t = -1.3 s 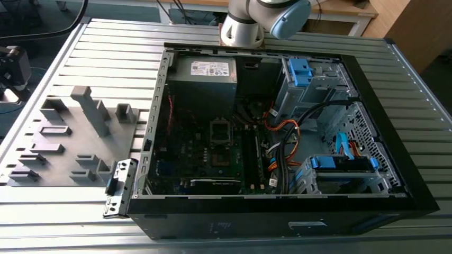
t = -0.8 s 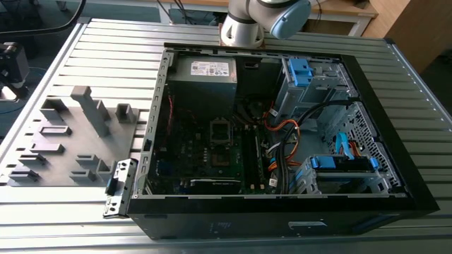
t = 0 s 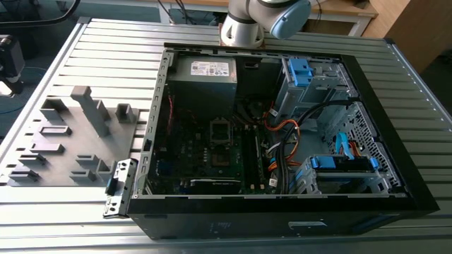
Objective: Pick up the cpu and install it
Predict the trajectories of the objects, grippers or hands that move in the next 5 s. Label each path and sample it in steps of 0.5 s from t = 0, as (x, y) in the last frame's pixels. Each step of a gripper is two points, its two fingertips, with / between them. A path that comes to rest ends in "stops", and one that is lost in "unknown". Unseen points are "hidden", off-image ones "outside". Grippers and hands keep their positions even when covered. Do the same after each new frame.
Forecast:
silver square CPU chip: (2, 89) (1, 87) (1, 85) (0, 83) (0, 82) (1, 82) (6, 82) (14, 82) (22, 82) (31, 83) (40, 83)
gripper: (22, 97)/outside (19, 94)/outside (15, 90)/outside (14, 89)/outside (14, 89)/outside (18, 89)/outside (25, 89)/(0, 89) (33, 90)/(9, 90) (42, 90)/(18, 90) (50, 90)/(26, 90) (58, 90)/(34, 91)

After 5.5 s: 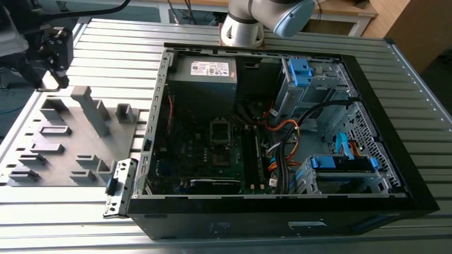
silver square CPU chip: (47, 84) (54, 84) (60, 84) (65, 85) (69, 85) (75, 85) (82, 85) (90, 85) stops
gripper: (66, 91)/(42, 91) (72, 91)/(48, 91) (77, 91)/(54, 91) (83, 91)/(59, 91) (87, 91)/(64, 91) (92, 91)/(69, 91) (99, 91)/(76, 91) (106, 91)/(83, 92) stops

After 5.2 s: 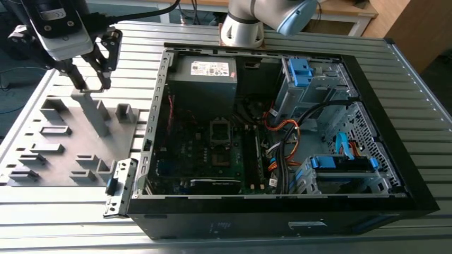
silver square CPU chip: (92, 85) (92, 85) (94, 85) (101, 85) (108, 86) (115, 87) (121, 87) (141, 90) (149, 91) (158, 92) (166, 92)
gripper: (108, 90)/(85, 91) (108, 90)/(85, 91) (109, 90)/(86, 91) (112, 91)/(89, 91) (119, 91)/(96, 91) (128, 92)/(105, 92) (136, 93)/(113, 93) (151, 94)/(129, 94) (163, 95)/(140, 95) (172, 96)/(149, 96) (179, 97)/(157, 97)

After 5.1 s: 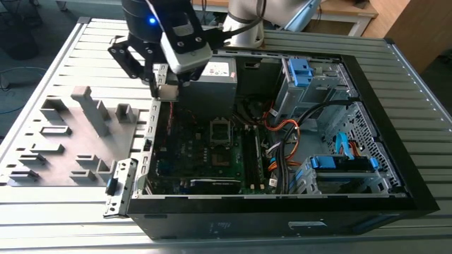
silver square CPU chip: (168, 92) (176, 94) (184, 95) (193, 96) (202, 97) (211, 98) (219, 99) (225, 100) (226, 101) (228, 102) (230, 103)
gripper: (181, 97)/(159, 97) (189, 98)/(166, 98) (198, 99)/(176, 98) (207, 100)/(185, 99) (217, 101)/(195, 100) (225, 101)/(203, 101) (231, 102)/(209, 102) (236, 103)/(215, 102) (237, 103)/(215, 103) (240, 105)/(218, 104) (241, 106)/(220, 106)

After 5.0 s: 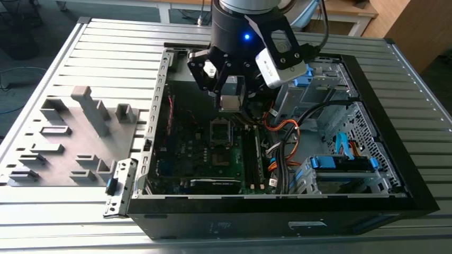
silver square CPU chip: (230, 103) (230, 105) (230, 105) (229, 107) (229, 107) (229, 107) (229, 109) (229, 110) (229, 112) stops
gripper: (241, 106)/(220, 106) (241, 107)/(220, 107) (241, 107)/(220, 108) (241, 110)/(220, 110) (240, 110)/(220, 110) (240, 110)/(220, 110) (240, 112)/(220, 112) (240, 112)/(220, 112) (240, 114)/(219, 114) stops

